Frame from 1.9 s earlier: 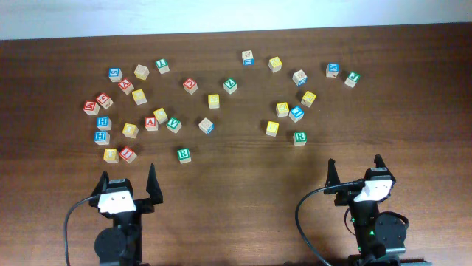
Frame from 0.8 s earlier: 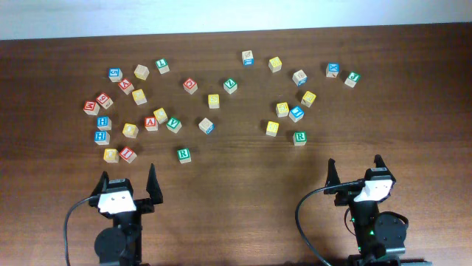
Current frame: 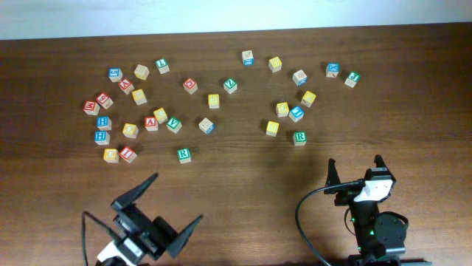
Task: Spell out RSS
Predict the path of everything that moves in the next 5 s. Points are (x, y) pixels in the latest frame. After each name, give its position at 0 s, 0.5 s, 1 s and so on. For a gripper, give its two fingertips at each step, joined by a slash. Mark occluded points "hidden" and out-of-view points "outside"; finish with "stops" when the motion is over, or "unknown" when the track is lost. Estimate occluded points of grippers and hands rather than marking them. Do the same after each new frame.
green R block: (184, 155) (184, 155) (184, 155) (184, 155) (184, 155) (186, 155) (187, 157) (193, 161) (199, 165) stops
robot's left gripper: (160, 174)/(198, 210) (149, 118)/(188, 147) (131, 154)/(171, 144) (162, 158)/(196, 147) (176, 161)/(196, 155) (179, 156)/(189, 154) (182, 157)/(187, 156) (202, 167)/(208, 167) (196, 165)/(204, 165) (188, 158)/(212, 156) (215, 110)/(250, 110)

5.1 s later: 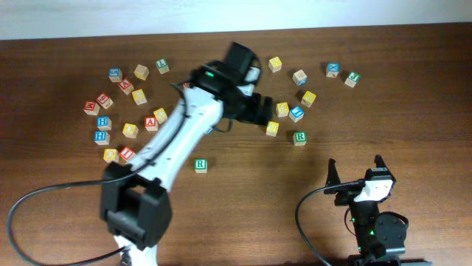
yellow S block: (272, 129) (272, 129) hidden hidden hidden (229, 160) (226, 160) (223, 162) (219, 163) stops
robot's left gripper: (233, 111)/(267, 116) (264, 118)/(287, 125) (266, 125)/(281, 129) (269, 125)/(280, 128) (270, 127)/(277, 128) (230, 150)/(237, 150) (218, 159)/(225, 159) (213, 160)/(224, 160) (214, 161)/(223, 162) stops

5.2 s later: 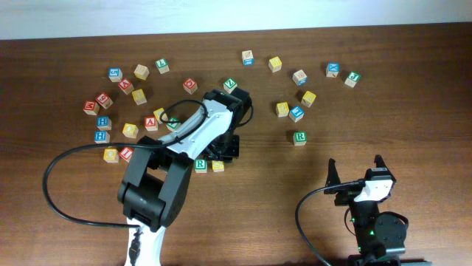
robot's left gripper: (213, 163)/(221, 163) (210, 162)/(224, 163) (205, 130)/(221, 130) (150, 109)/(187, 100) (189, 86)/(221, 83) (203, 98)/(223, 97) (205, 102)/(222, 102) (208, 102)/(219, 102) (209, 100)/(219, 100) (209, 98)/(216, 98) (205, 101)/(218, 101)

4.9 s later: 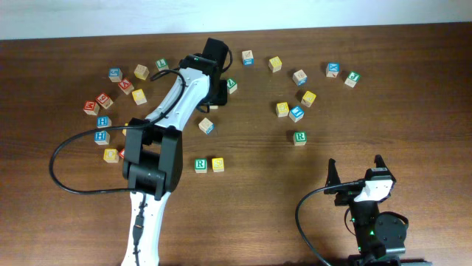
yellow S block: (214, 101) (214, 101) (214, 101) (213, 101) (211, 101) (215, 126) hidden hidden hidden (228, 128) (228, 128)
robot's left gripper: (204, 100)/(218, 100) (206, 101)/(216, 101) (205, 101)/(218, 101) (208, 102)/(215, 102) (206, 100)/(213, 100) (215, 130)/(223, 130) (197, 147)/(207, 147) (235, 160)/(244, 160) (235, 166)/(245, 165) (129, 146)/(162, 128) (104, 159)/(135, 135)
robot's right gripper: (331, 160)/(369, 158) (331, 160)/(369, 158) (331, 160)/(369, 158) (331, 160)/(369, 158) (331, 160)/(369, 158) (331, 160)/(369, 158) (331, 160)/(369, 158) (331, 160)/(369, 158) (331, 160)/(369, 158) (331, 160)/(369, 158) (308, 174)/(332, 156)

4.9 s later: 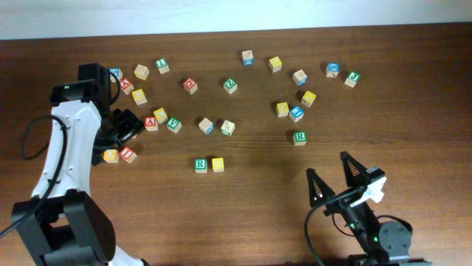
robot's right gripper: (309, 170)/(337, 156) (313, 157)/(339, 127) (275, 113)/(300, 99) (242, 124)/(264, 120) (222, 117)/(245, 120) (220, 126)/(233, 128) (223, 128)/(231, 127) (219, 128)/(227, 124) (220, 133)/(236, 125) (226, 128)/(233, 125) (217, 106)/(222, 104)

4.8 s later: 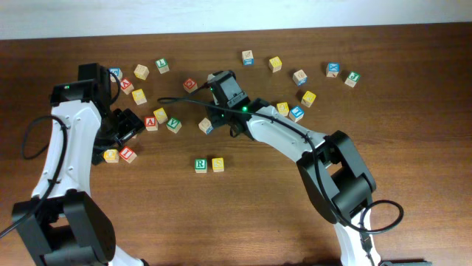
yellow S block: hidden hidden hidden hidden hidden hidden (231, 112) (231, 112) hidden (234, 111) (236, 123)
robot's right gripper: (213, 108)/(219, 105) (223, 118)/(232, 114) (222, 107)/(240, 103) (221, 107)/(238, 114) (220, 107)/(233, 112) (226, 110)/(234, 112) (237, 124)/(242, 127) (231, 110)/(248, 112) (221, 106)/(237, 108) (229, 111)/(233, 112) (228, 124)/(231, 125)

